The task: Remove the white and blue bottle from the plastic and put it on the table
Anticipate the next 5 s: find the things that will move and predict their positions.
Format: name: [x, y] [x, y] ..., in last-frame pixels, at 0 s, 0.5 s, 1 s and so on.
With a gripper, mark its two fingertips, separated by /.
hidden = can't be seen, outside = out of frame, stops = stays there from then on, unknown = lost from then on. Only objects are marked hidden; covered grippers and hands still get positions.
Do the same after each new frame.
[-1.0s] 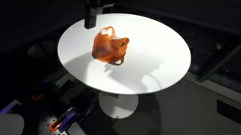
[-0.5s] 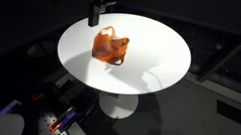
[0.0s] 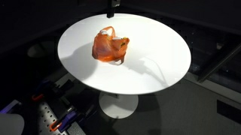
white and blue bottle: [117, 47] [117, 47] [117, 47] [117, 47] [117, 47] [117, 47] [117, 47] [117, 47] [116, 47] [116, 40] [121, 28]
gripper: [109, 19]/[83, 7] [123, 23]/[103, 15] [123, 26]/[107, 19] [123, 26]/[108, 18] [124, 29]/[111, 20] [123, 36]/[111, 29] [120, 40]/[109, 32] [120, 42]/[109, 34] [117, 44]/[108, 38] [116, 38]/[112, 36] [119, 22]/[115, 19]

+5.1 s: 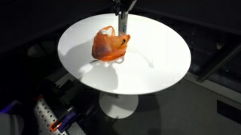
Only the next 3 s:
white and blue bottle: [123, 24] [140, 22] [145, 36] [140, 49] [139, 54] stops
gripper: [123, 19]/[118, 16] [141, 16]/[136, 12] [145, 31]/[140, 27] [140, 45]/[136, 41] [140, 50]/[136, 46] [141, 47]/[133, 40] [130, 33]/[116, 23]

